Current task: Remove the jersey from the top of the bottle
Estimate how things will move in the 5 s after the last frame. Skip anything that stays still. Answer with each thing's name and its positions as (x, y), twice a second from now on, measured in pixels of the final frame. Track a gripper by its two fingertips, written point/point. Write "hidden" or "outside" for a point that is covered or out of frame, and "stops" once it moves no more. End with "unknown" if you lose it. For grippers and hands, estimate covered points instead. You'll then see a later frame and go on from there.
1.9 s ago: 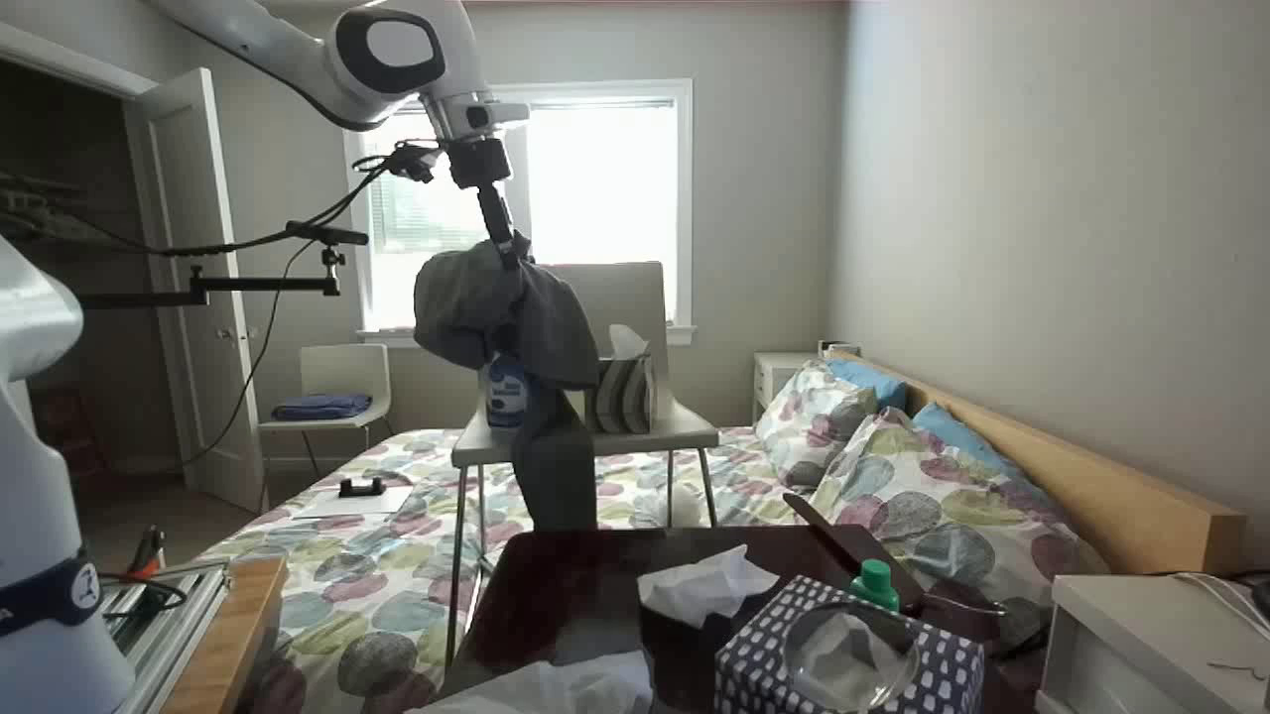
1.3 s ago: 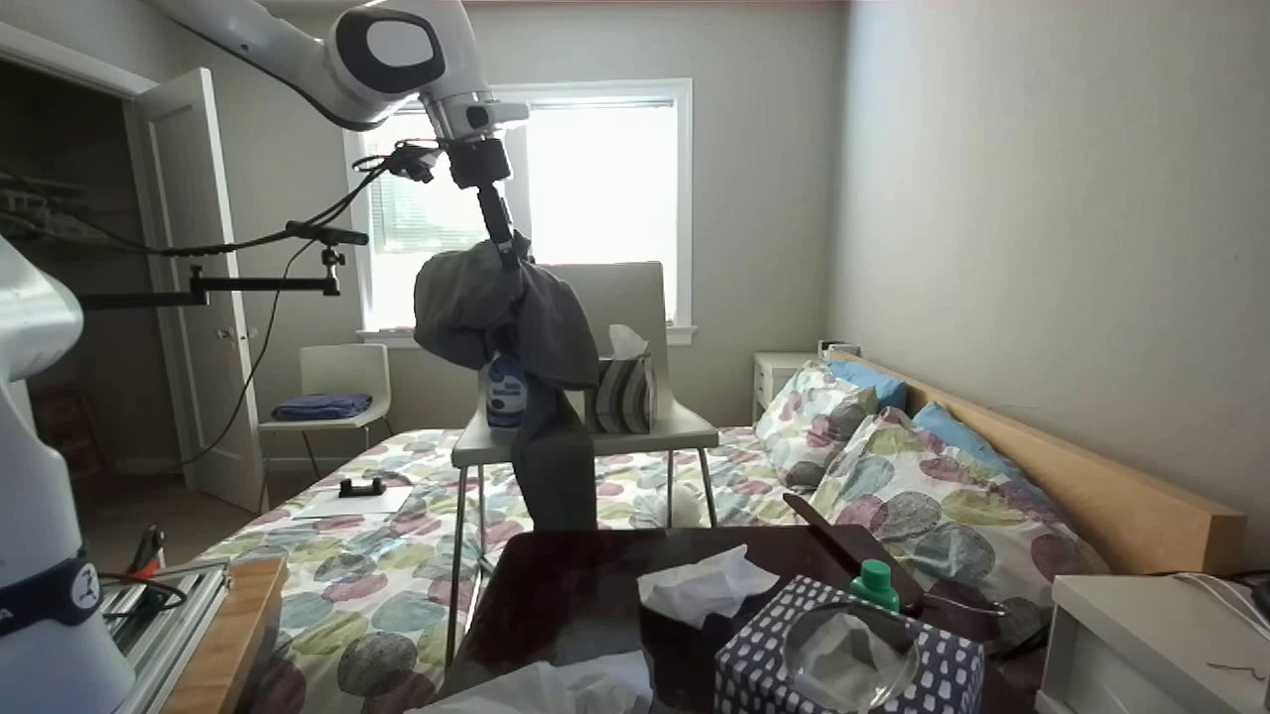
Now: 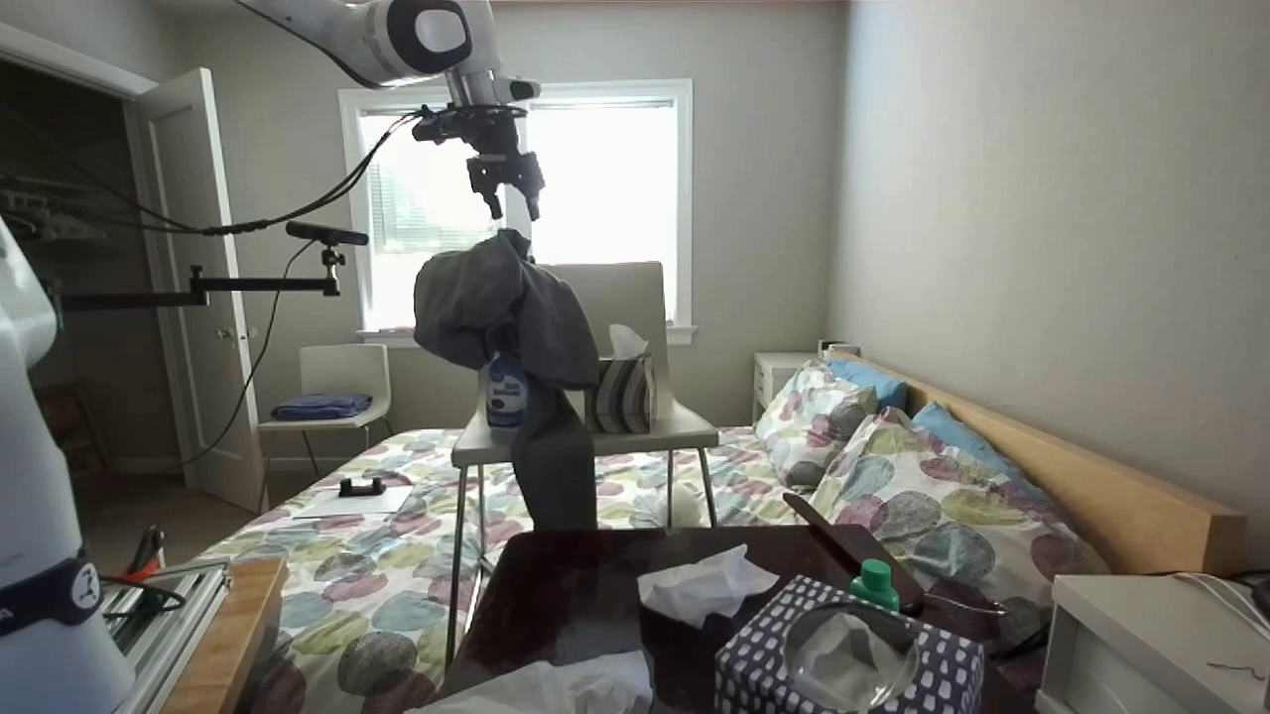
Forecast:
grey jersey: (520, 357) (520, 357) (520, 357) (520, 357) (520, 352) (519, 331) (520, 310) (536, 285) (552, 307) (568, 342) (567, 363)
gripper: (537, 219)/(502, 219) (518, 232)/(484, 225) (519, 241)/(485, 232) (520, 266)/(493, 257) (510, 262)/(500, 259) (502, 230)/(499, 228) (521, 153)/(518, 152) (563, 99)/(561, 99) (612, 130)/(609, 130) (613, 208)/(611, 208) (570, 255)/(568, 256)

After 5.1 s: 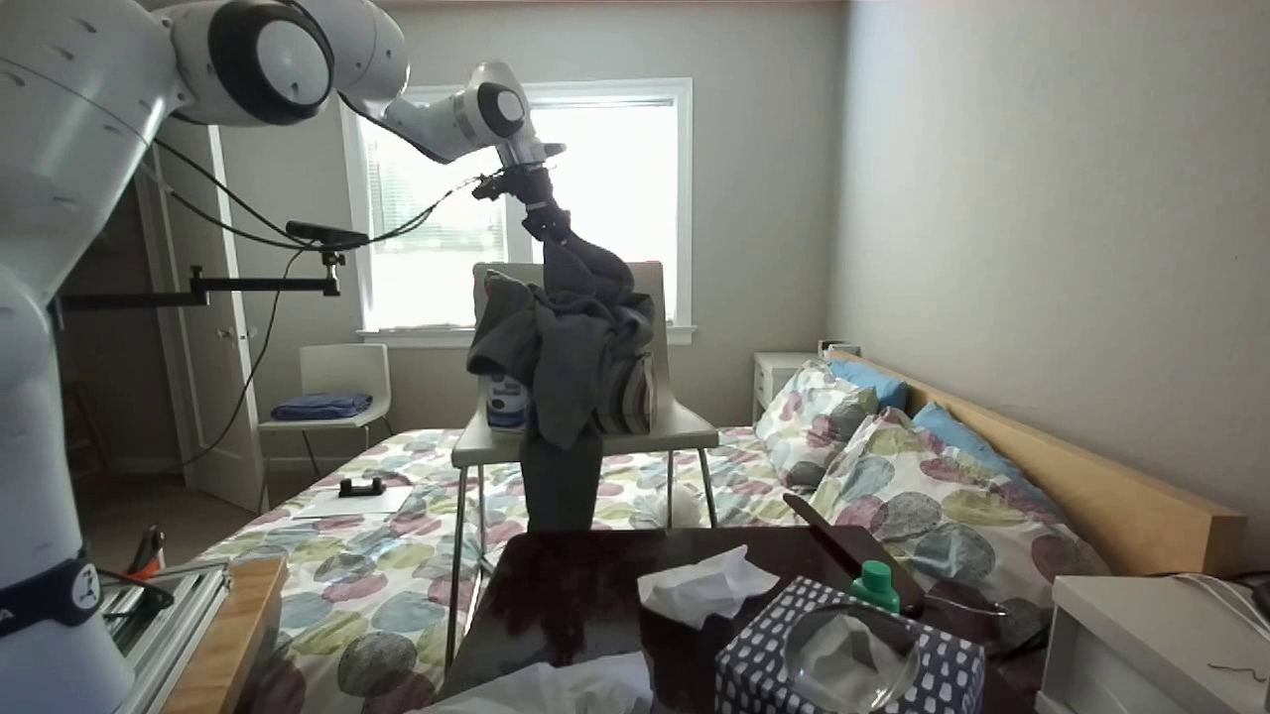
gripper: (564, 260)/(561, 260) (526, 294)/(523, 294) (504, 332)/(501, 331) (511, 297)/(492, 297) (509, 219)/(473, 232) (514, 228)/(475, 250) (517, 236)/(477, 259) (524, 253)/(485, 274) (521, 266)/(486, 284) (514, 282)/(500, 289) (513, 281)/(502, 287)

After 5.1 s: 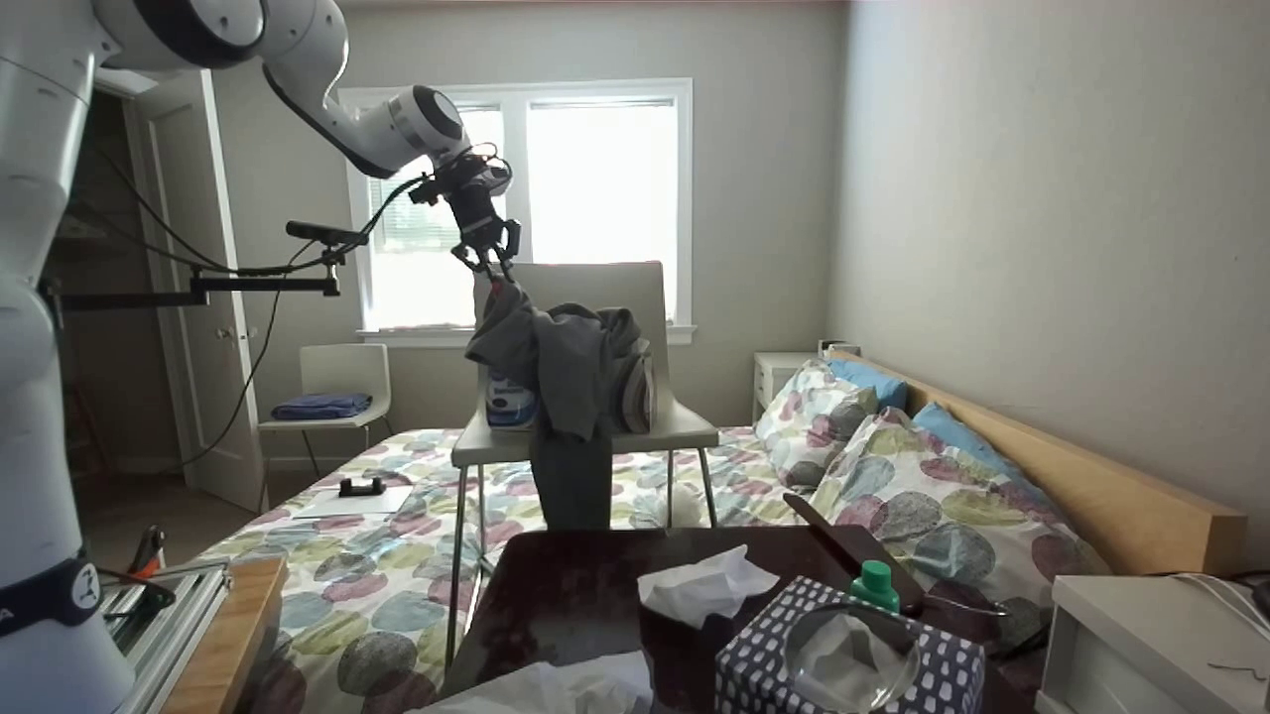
gripper: (512, 281)/(501, 287) (517, 269)/(490, 283) (514, 270)/(496, 280) (507, 280)/(507, 280) (510, 270)/(509, 270) (543, 214)/(543, 214) (566, 253)/(566, 253) (566, 315)/(566, 316) (542, 331)/(537, 334) (507, 251)/(480, 264) (506, 223)/(465, 236)

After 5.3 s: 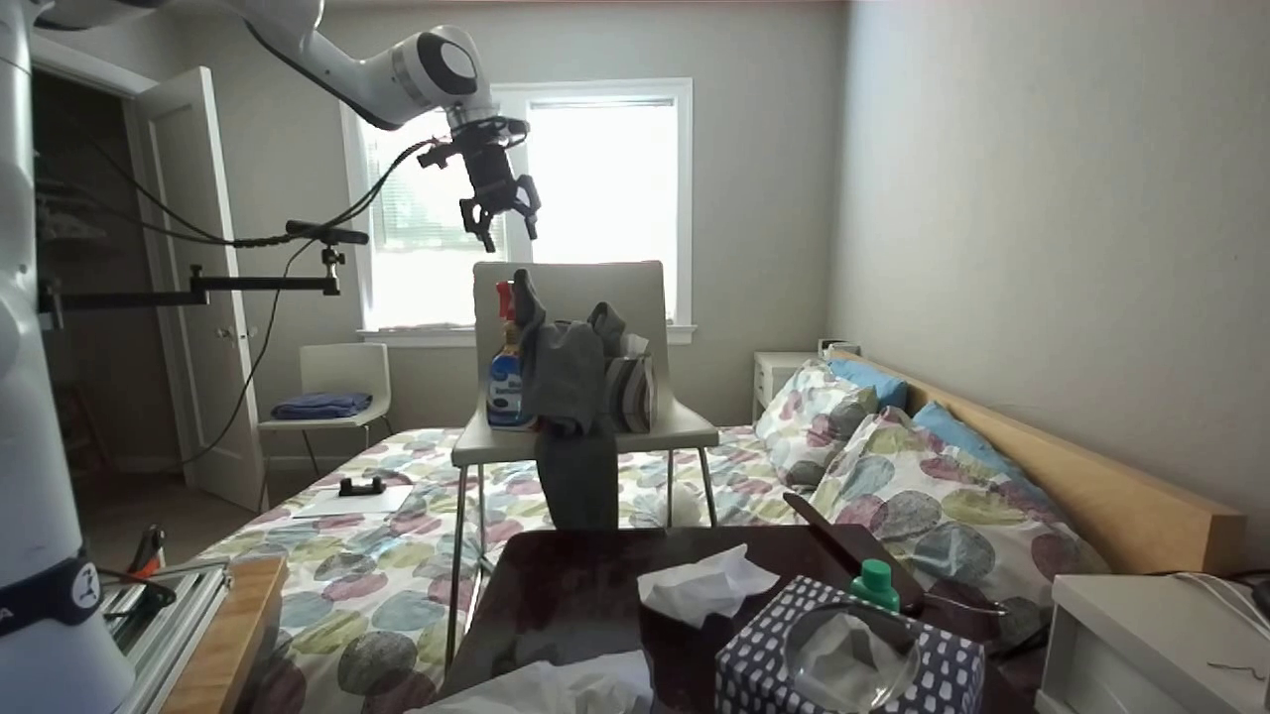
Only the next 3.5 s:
gripper: (535, 239)/(496, 253) (542, 275)/(521, 282) (532, 282)/(530, 283) (562, 242)/(561, 243) (587, 265)/(585, 266) (557, 334)/(556, 334) (545, 351)/(545, 351) (547, 334)/(527, 339)

